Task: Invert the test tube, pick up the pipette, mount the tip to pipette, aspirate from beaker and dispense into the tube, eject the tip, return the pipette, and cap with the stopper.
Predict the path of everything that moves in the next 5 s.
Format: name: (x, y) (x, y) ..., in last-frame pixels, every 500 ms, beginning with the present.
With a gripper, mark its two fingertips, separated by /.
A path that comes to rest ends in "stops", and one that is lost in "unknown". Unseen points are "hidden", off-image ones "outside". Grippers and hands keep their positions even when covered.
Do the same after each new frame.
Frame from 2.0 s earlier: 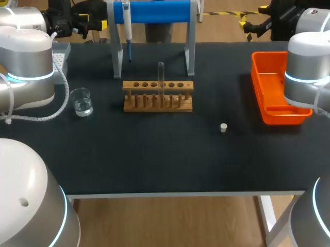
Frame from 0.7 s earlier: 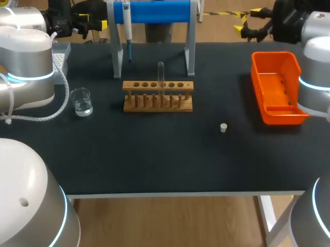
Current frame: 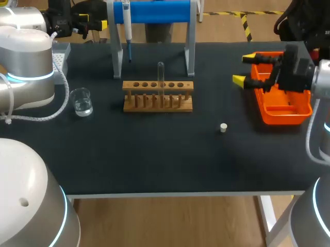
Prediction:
robot's left gripper: (89, 17)/(106, 23) (89, 17)/(106, 23) (89, 17)/(106, 23) (94, 21)/(110, 27) (107, 57)/(124, 70) (113, 76)/(129, 90) (112, 77)/(127, 93) stops
robot's right gripper: (232, 77)/(240, 60) (219, 89)/(228, 71) (212, 96)/(220, 76) (212, 96)/(220, 76) (212, 96)/(220, 76) (212, 96)/(220, 76) (212, 96)/(220, 76) (202, 87)/(208, 67) (188, 78)/(189, 58) (176, 76)/(174, 58) (168, 80)/(165, 62)

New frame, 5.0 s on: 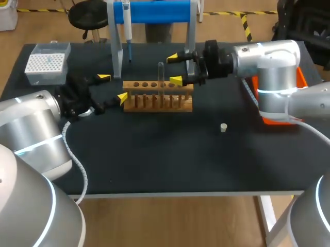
clear glass test tube: (161, 84) (161, 84) (161, 84) (161, 84) (161, 83) (161, 81) (161, 78) (162, 73) (164, 70) (167, 68) (167, 68)
robot's right gripper: (168, 80)/(165, 62) (160, 81)/(158, 64) (155, 81)/(153, 64) (153, 79)/(151, 67) (153, 76)/(152, 72) (152, 73)/(152, 69) (153, 70)/(152, 66) (153, 63)/(153, 59) (154, 58)/(154, 54) (158, 57)/(158, 53) (158, 57)/(158, 53)

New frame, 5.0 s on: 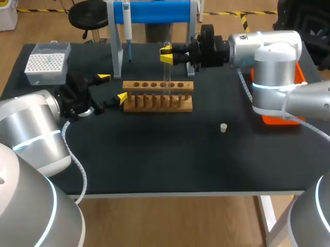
clear glass test tube: (167, 68) (174, 73) (176, 79) (178, 80) stops
robot's left gripper: (111, 78)/(126, 93) (111, 78)/(126, 93) (111, 78)/(126, 93) (111, 78)/(126, 93) (111, 78)/(126, 93) (111, 78)/(126, 93) (111, 78)/(126, 93) (112, 75)/(127, 92) (123, 70)/(134, 95) (124, 67)/(130, 95) (136, 68)/(138, 92)
robot's right gripper: (158, 57)/(158, 53) (165, 58)/(165, 57) (166, 61)/(166, 62) (165, 62)/(165, 66) stops

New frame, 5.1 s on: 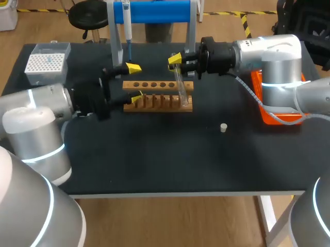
robot's left gripper: (140, 70)/(141, 93) (156, 82)/(155, 95) (168, 78)/(166, 96) (179, 78)/(176, 97) (186, 75)/(181, 95) (189, 77)/(186, 94) (189, 81)/(187, 94) (189, 86)/(188, 91) stops
robot's right gripper: (167, 62)/(167, 67) (167, 62)/(167, 67) (167, 62)/(167, 67) (167, 62)/(167, 67) (167, 62)/(167, 67) (167, 62)/(167, 67) (167, 62)/(167, 67) (167, 62)/(167, 67) (167, 56)/(167, 72) (175, 52)/(175, 68) (197, 68)/(200, 70)

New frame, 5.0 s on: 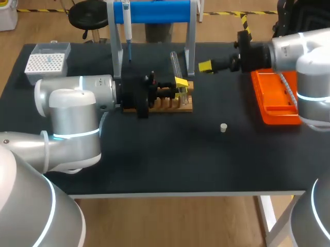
clear glass test tube: (179, 79) (179, 79) (179, 79) (179, 79) (179, 79) (179, 79) (179, 79) (179, 79) (179, 69) (181, 59) (178, 58)
robot's left gripper: (188, 86)/(187, 90) (188, 86)/(187, 90) (188, 86)/(187, 90) (188, 86)/(187, 90) (188, 86)/(187, 90) (188, 86)/(187, 90) (188, 86)/(187, 90) (188, 86)/(187, 90) (188, 82)/(187, 87) (188, 53)/(188, 60) (186, 52)/(186, 58)
robot's right gripper: (197, 68)/(200, 70) (194, 84)/(200, 73) (187, 93)/(195, 78) (183, 95)/(191, 80) (179, 96)/(188, 81) (176, 97)/(187, 82) (174, 98)/(186, 82) stops

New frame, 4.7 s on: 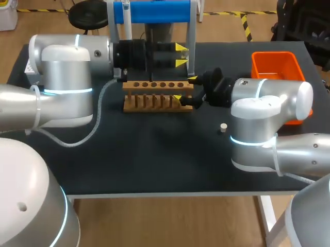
clear glass test tube: (183, 55) (174, 60) (169, 63) (166, 61) (164, 59) (163, 59) (163, 60) (163, 62) (163, 64) (163, 66) (163, 69)
robot's left gripper: (189, 52)/(189, 59) (179, 54)/(180, 59) (177, 50)/(179, 55) (173, 49)/(175, 54) (169, 46)/(170, 50) (169, 45)/(170, 49) (168, 46)/(169, 50) (167, 49)/(168, 52) (168, 50)/(169, 53) (168, 53)/(169, 56) (168, 55)/(169, 58)

